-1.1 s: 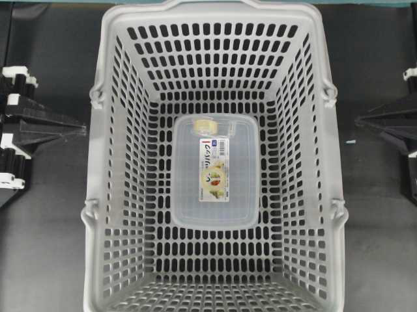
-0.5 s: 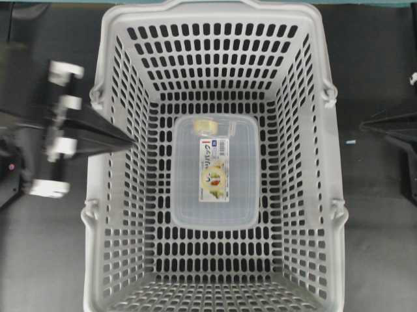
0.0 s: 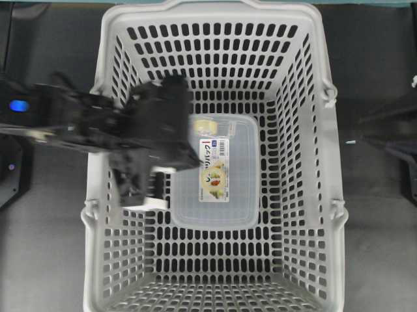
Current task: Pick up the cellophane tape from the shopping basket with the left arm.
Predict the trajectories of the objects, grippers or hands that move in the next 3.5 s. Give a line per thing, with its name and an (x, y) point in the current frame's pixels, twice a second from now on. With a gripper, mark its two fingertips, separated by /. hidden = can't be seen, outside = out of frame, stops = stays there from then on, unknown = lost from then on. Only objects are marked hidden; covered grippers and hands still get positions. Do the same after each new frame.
yellowish cellophane tape roll: (214, 178) (214, 178) (214, 178) (214, 178) (214, 177) (219, 167) (220, 161) (218, 161)
left gripper: (197, 144)/(199, 165) (202, 151)/(203, 173) (207, 157)/(206, 181) (212, 163)/(210, 189) (213, 163)/(211, 188) (216, 153)/(215, 179) (217, 147)/(216, 173) (215, 147)/(214, 173)
right gripper: (360, 119)/(361, 136) (362, 113)/(364, 140) (364, 108)/(368, 143) (366, 102)/(371, 146) stops

